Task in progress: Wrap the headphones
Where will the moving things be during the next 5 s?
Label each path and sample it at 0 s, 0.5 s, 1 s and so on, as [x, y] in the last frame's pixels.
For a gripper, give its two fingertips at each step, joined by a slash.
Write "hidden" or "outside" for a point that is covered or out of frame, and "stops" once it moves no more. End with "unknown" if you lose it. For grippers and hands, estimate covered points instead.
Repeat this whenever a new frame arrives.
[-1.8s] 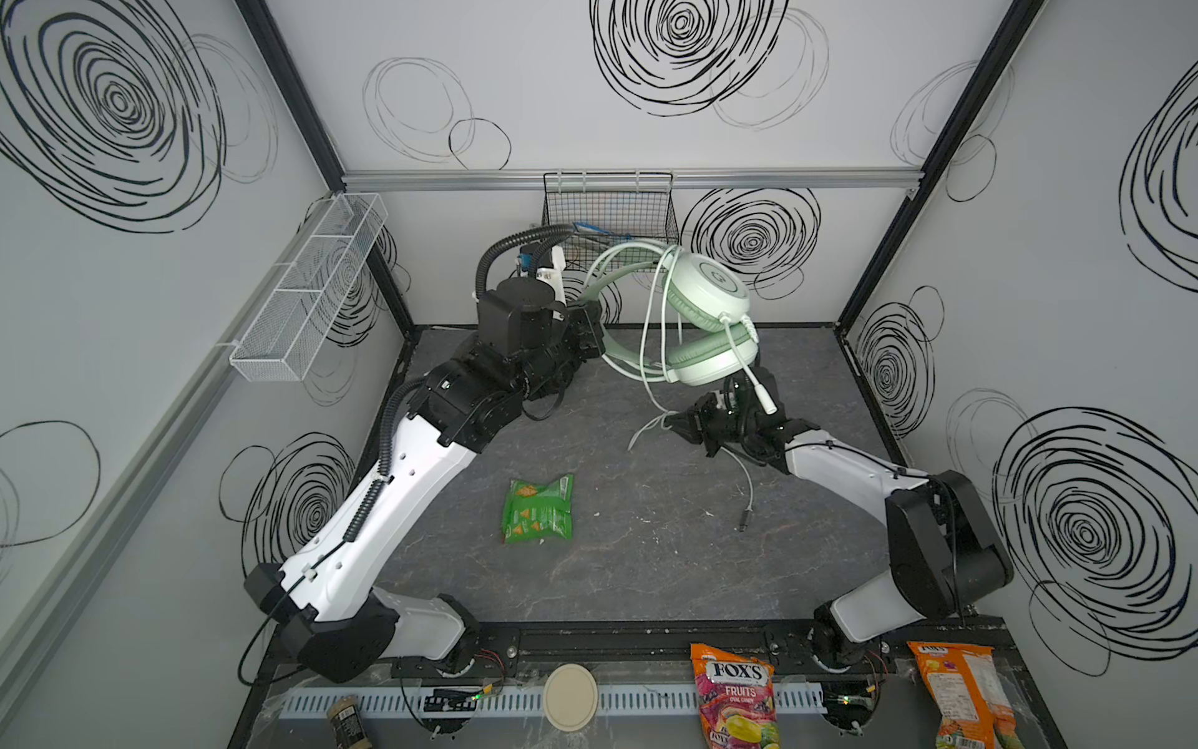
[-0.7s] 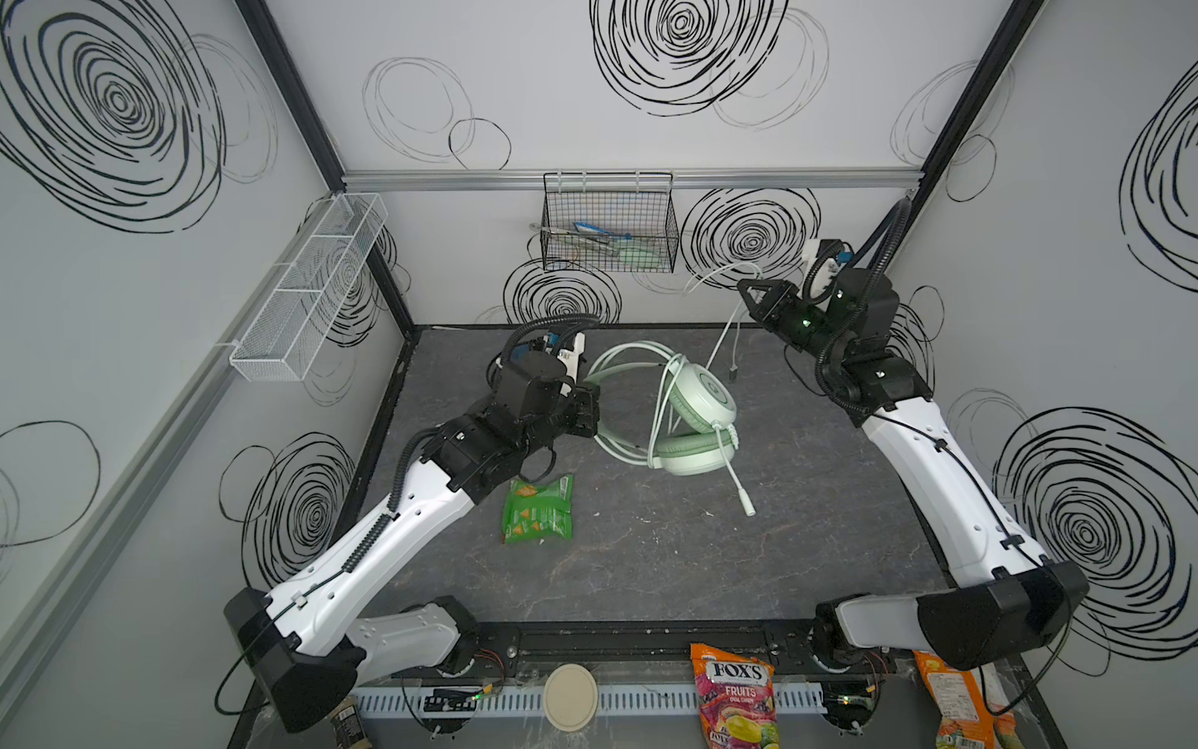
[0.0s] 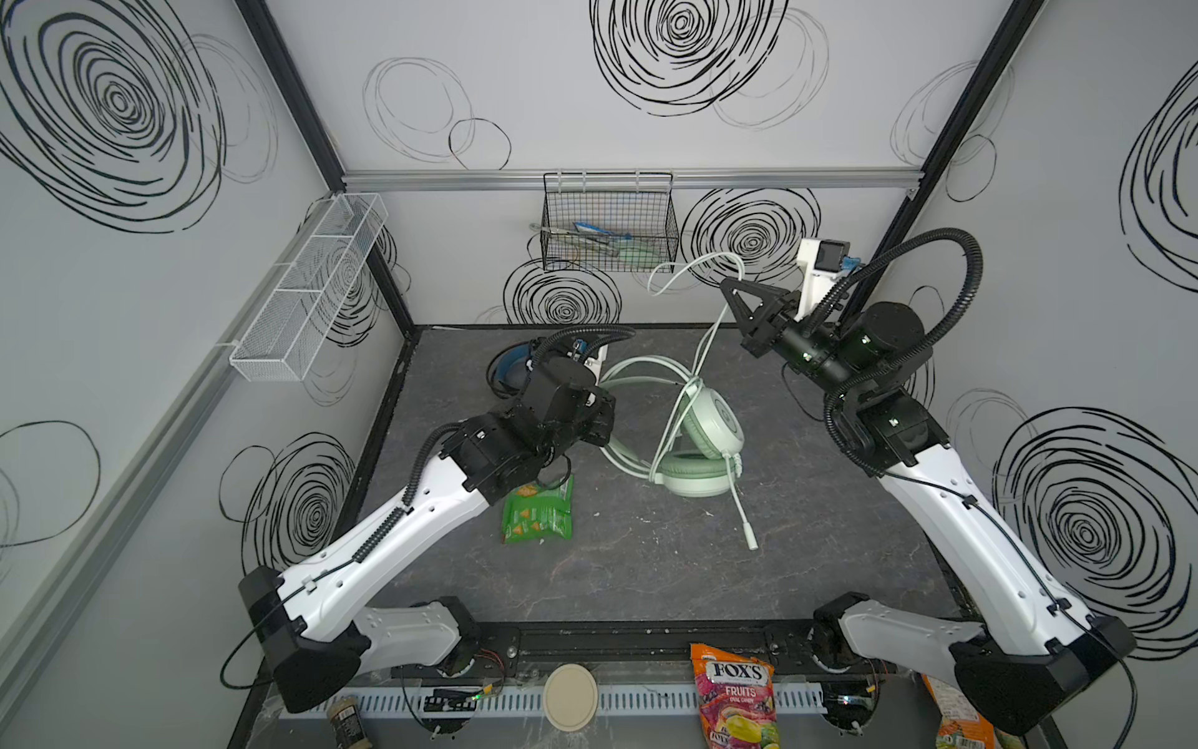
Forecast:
mint green wired headphones: [674, 429] [661, 404] [651, 392] [642, 369] [647, 345] [650, 324] [651, 324] [640, 315] [653, 288] [661, 303] [669, 310]
robot's left gripper: [604, 395]/[606, 395] [576, 370]/[578, 371] [572, 347]/[574, 348] [561, 326]/[563, 326] [564, 323]/[566, 323] [556, 312]/[558, 311] [559, 304]/[561, 304] [546, 290]/[548, 290] [550, 264]/[553, 264] [565, 279]/[566, 279] [575, 283]/[577, 283]
robot's right gripper: [727, 279]/[728, 279] [700, 322]/[701, 321] [676, 362]/[678, 361] [655, 373]/[658, 370] [667, 380]/[678, 371] [782, 366]/[836, 342] [786, 385]/[839, 359] [731, 427]/[771, 406] [709, 416]/[737, 422] [686, 437]/[692, 480] [664, 435]/[671, 481]

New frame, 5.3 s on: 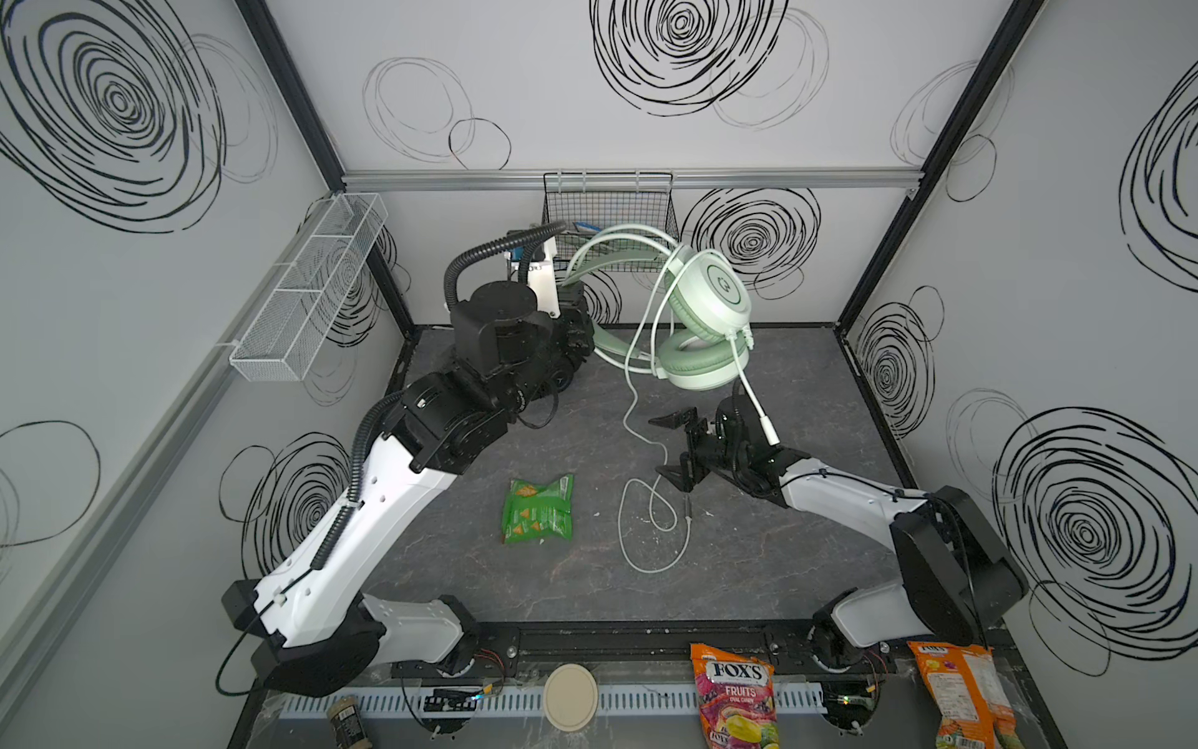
mint green wired headphones: [674, 313] [674, 317] [672, 337] [669, 393] [672, 424] [670, 435] [651, 414] [632, 380] [630, 334] [630, 299] [634, 291]
robot's left gripper: [579, 285]/[581, 285] [582, 289]/[584, 289] [577, 305]/[578, 306] [586, 362]/[588, 362] [594, 390]/[596, 390] [601, 410]/[602, 410] [566, 380]/[568, 380] [549, 349]/[551, 349] [536, 314]/[538, 314] [527, 289]/[530, 289] [530, 271]/[532, 271]
robot's right gripper: [649, 422]/[656, 466] [646, 427]/[649, 450] [676, 411]/[676, 412] [712, 337]/[712, 337] [728, 259]/[728, 259] [682, 285]/[683, 285] [664, 319]/[665, 318] [641, 362]/[648, 357] [647, 374]/[657, 367] [741, 398]/[798, 364] [728, 418]/[783, 388]

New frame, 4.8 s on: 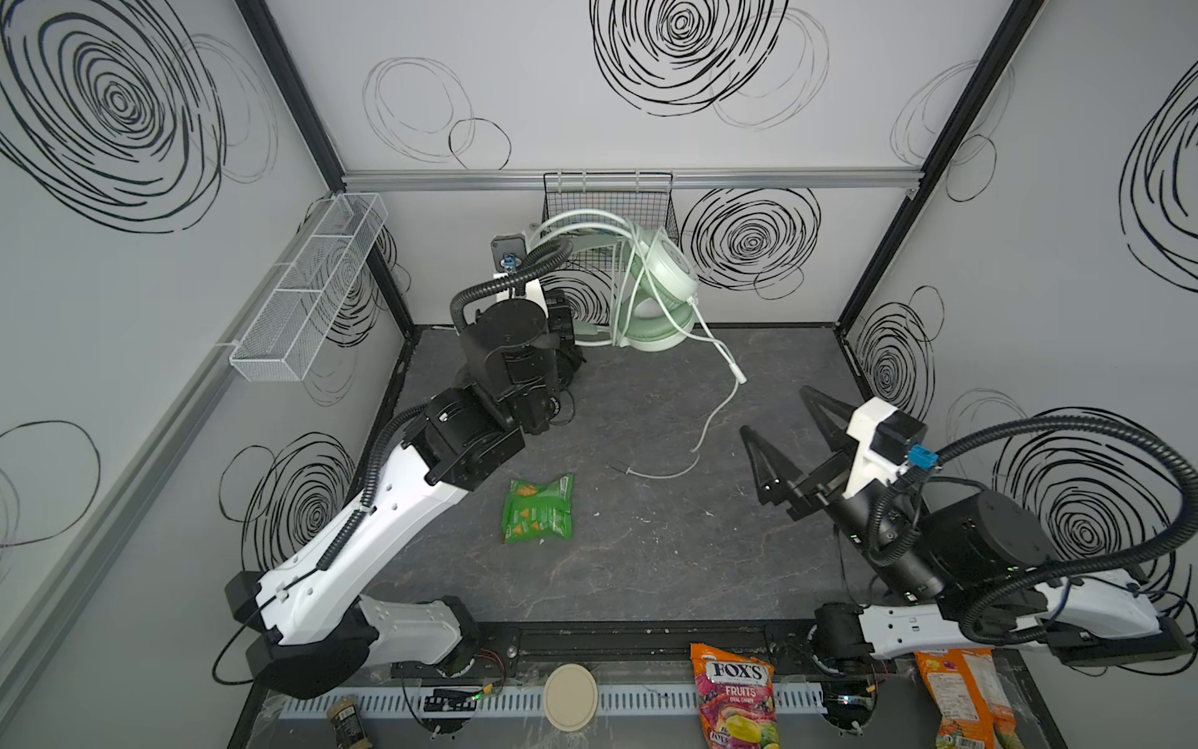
mint green wired headphones: [633, 286] [636, 298] [627, 298] [618, 298] [605, 291] [608, 286] [644, 297] [675, 307] [685, 320] [688, 345] [686, 375]
robot's left gripper: [524, 274]/[527, 273] [533, 282]/[535, 282] [539, 292]/[541, 292] [522, 291]/[524, 291] [515, 295]/[516, 294] [527, 295]/[529, 294] [556, 292]/[557, 291] [588, 312]/[589, 311] [613, 322]/[614, 322] [620, 324]/[621, 324] [619, 334]/[619, 335]
robot's right gripper: [739, 427]/[795, 390] [738, 390]/[788, 370] [713, 393]/[744, 376] [743, 375]/[744, 374] [701, 402]/[702, 402] [657, 448]/[658, 447] [658, 440]/[659, 439] [676, 414]/[676, 413] [705, 389]/[709, 386] [710, 382]/[720, 378] [719, 359]/[728, 357]

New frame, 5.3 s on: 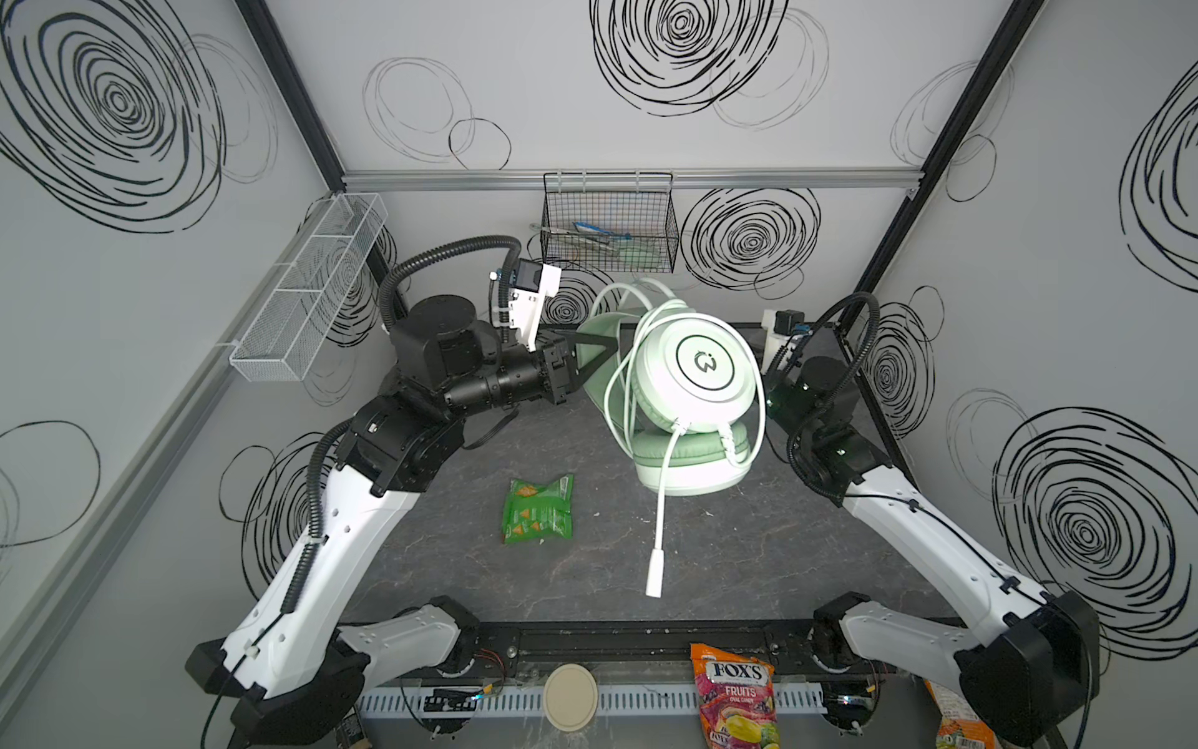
mint green wired headphones: [680, 388] [676, 422] [665, 450] [640, 411] [638, 378] [648, 358] [653, 344] [660, 328] [652, 317] [655, 308] [650, 297]
robot's left gripper: [615, 344]/[617, 344] [604, 392]/[605, 392] [593, 401]/[594, 401] [558, 374]/[560, 374] [548, 335]/[550, 335] [562, 318]/[564, 318] [561, 309]/[562, 309] [573, 287]/[575, 287] [560, 275]/[562, 275] stops
robot's right gripper: [720, 340]/[727, 338] [740, 287]/[741, 287] [706, 322]/[707, 321] [687, 349]/[688, 349] [690, 346]/[691, 345] [683, 334]/[684, 333] [695, 336]/[697, 335] [699, 329]/[701, 329] [699, 350]/[702, 348] [698, 362]/[702, 361] [701, 361]/[705, 359]

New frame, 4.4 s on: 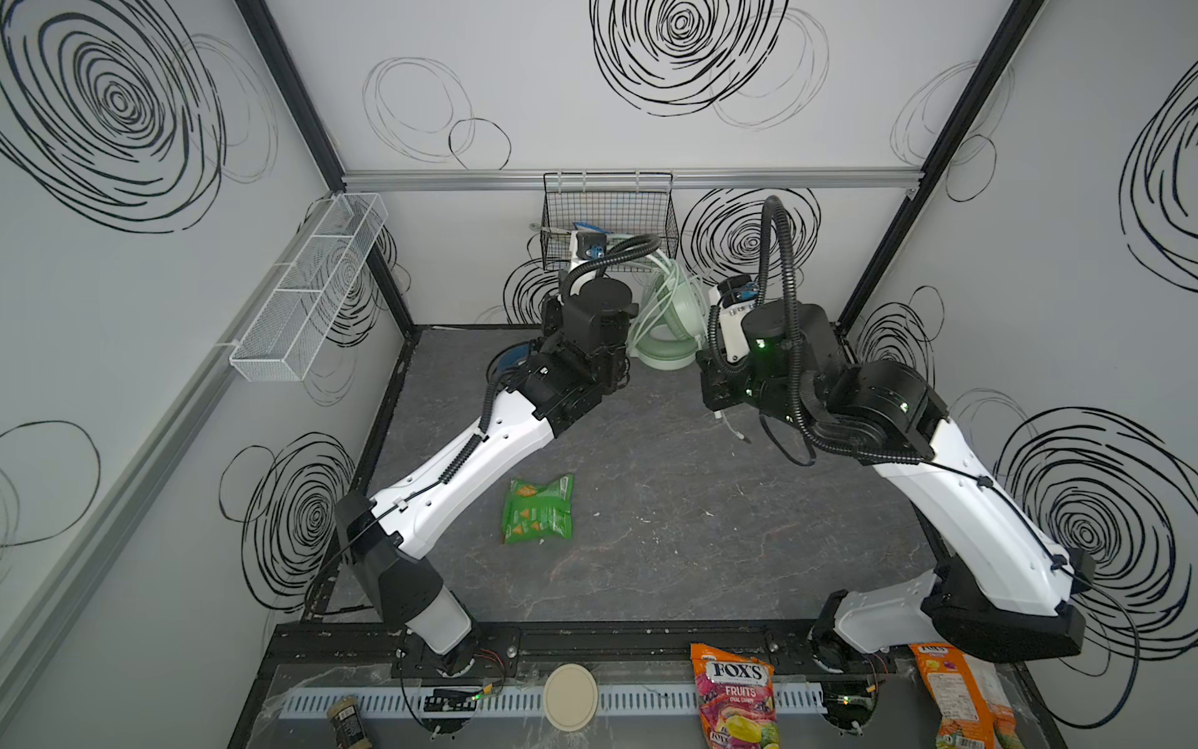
mint green wired headphones: [655, 309] [651, 299] [648, 288] [651, 279] [657, 269] [665, 259] [661, 255] [657, 250] [659, 249] [675, 263] [697, 280]
robot's left gripper: [561, 272]/[562, 272] [564, 273]/[565, 273] [550, 255]/[551, 255] [551, 246]/[553, 246] [551, 238]/[552, 238] [569, 245]/[571, 244] [565, 254]/[567, 253] [571, 263]/[573, 262] [571, 257]/[573, 256] [588, 264]/[589, 264] [609, 278]/[611, 277]
robot's right gripper: [699, 356]/[702, 355] [703, 362]/[707, 361] [705, 344]/[707, 343] [712, 337]/[715, 336] [708, 347]/[713, 346] [697, 372]/[725, 365] [704, 430]/[731, 414] [686, 425]/[705, 418] [699, 379]/[705, 406] [685, 404]/[681, 449] [687, 406]/[679, 453]

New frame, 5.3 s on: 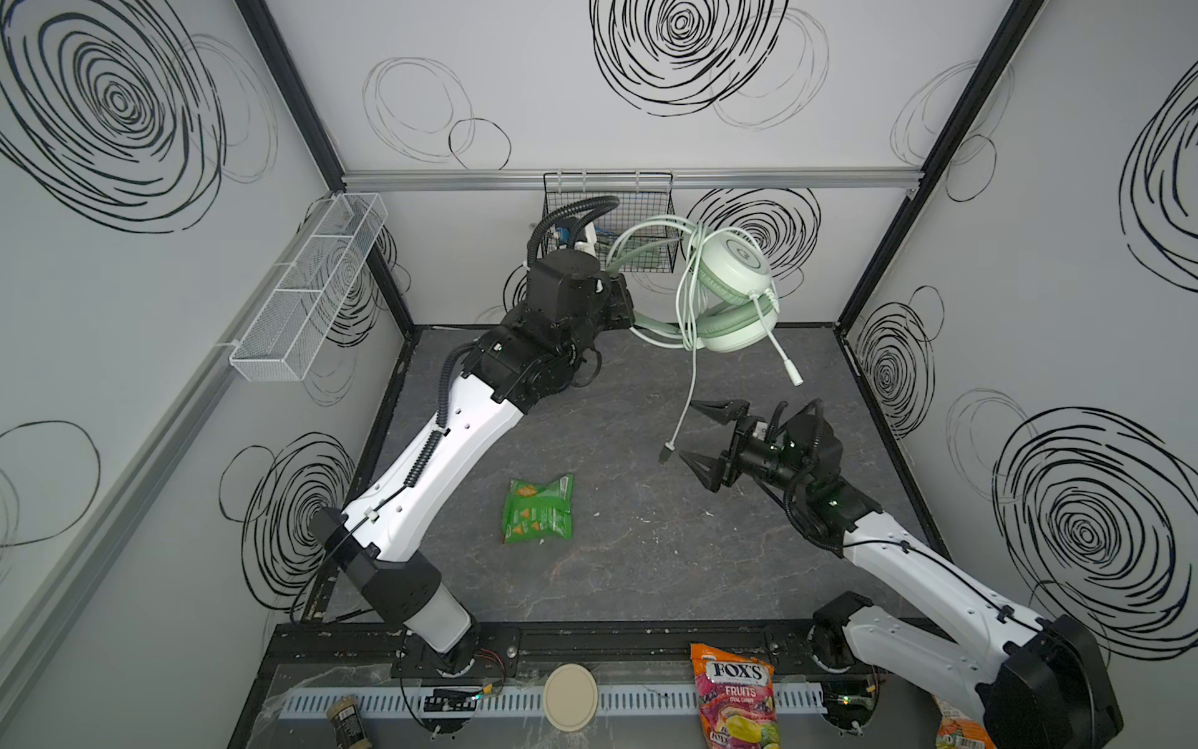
mint green wired headphones: [708, 288] [719, 296] [729, 305] [736, 319] [736, 339] [727, 368] [709, 410] [698, 429] [689, 443] [666, 460] [638, 480]
robot's left gripper: [618, 280]/[619, 280] [629, 285]/[630, 285] [639, 289]/[640, 288] [653, 308]/[655, 308] [652, 320]/[654, 320] [646, 348]/[648, 348] [633, 385]/[634, 385] [639, 399]/[641, 400] [630, 400]/[631, 401] [623, 399]/[624, 400] [605, 409]/[606, 410]
robot's right gripper: [690, 404]/[680, 451] [691, 405]/[681, 451] [692, 400]/[682, 447] [697, 402]/[686, 444] [698, 423]/[693, 442] [743, 409]/[743, 409] [738, 348]/[738, 348] [713, 377]/[713, 377] [715, 387]/[715, 387] [699, 417]/[699, 417] [678, 450]/[678, 449]

